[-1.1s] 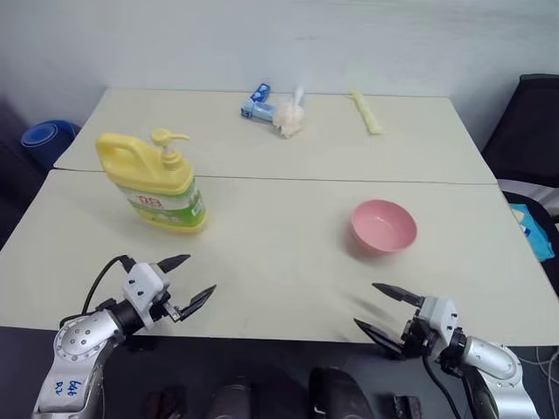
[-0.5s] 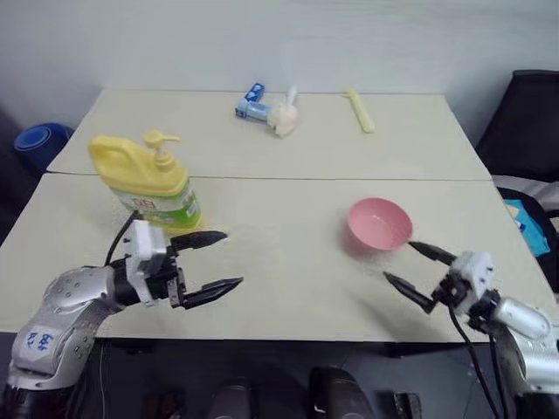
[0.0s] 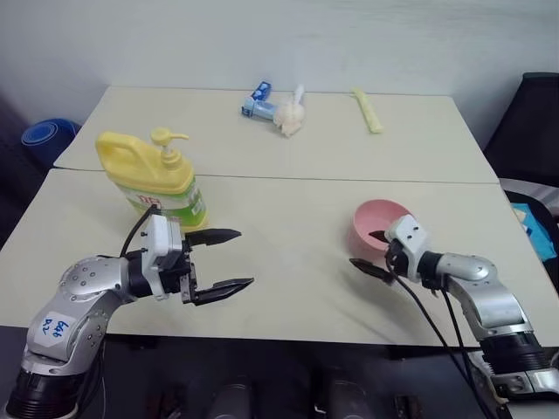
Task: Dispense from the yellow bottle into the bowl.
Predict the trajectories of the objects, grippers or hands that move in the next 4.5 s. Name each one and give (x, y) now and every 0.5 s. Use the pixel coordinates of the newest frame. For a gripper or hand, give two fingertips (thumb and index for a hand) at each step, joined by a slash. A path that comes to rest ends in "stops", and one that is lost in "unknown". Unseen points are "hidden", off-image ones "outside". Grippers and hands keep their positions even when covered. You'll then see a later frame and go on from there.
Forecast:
pink bowl: (383, 228) (382, 226) (311, 198) (222, 166) (193, 159) (180, 154) (171, 150) (234, 170) (298, 190) (359, 217)
left gripper: (254, 279)/(242, 233) (256, 276)/(242, 230) (197, 178)/(188, 156) (150, 99)/(147, 94) (149, 113)/(145, 108) (143, 117)/(140, 113) (138, 122)/(135, 118) (155, 161)/(153, 157) (172, 201)/(170, 196) (199, 253)/(197, 249)
right gripper: (348, 259)/(368, 233) (355, 240)/(364, 235) (293, 223)/(302, 214) (212, 198)/(219, 185) (187, 191)/(194, 178) (178, 187)/(184, 174) (170, 184)/(176, 171) (228, 200)/(235, 189) (286, 216)/(294, 207) (341, 239)/(350, 231)
human hand: outside (512, 209)/(508, 214) (527, 213)/(522, 211) (528, 218)/(526, 216) (512, 230)/(514, 241) outside outside outside outside outside

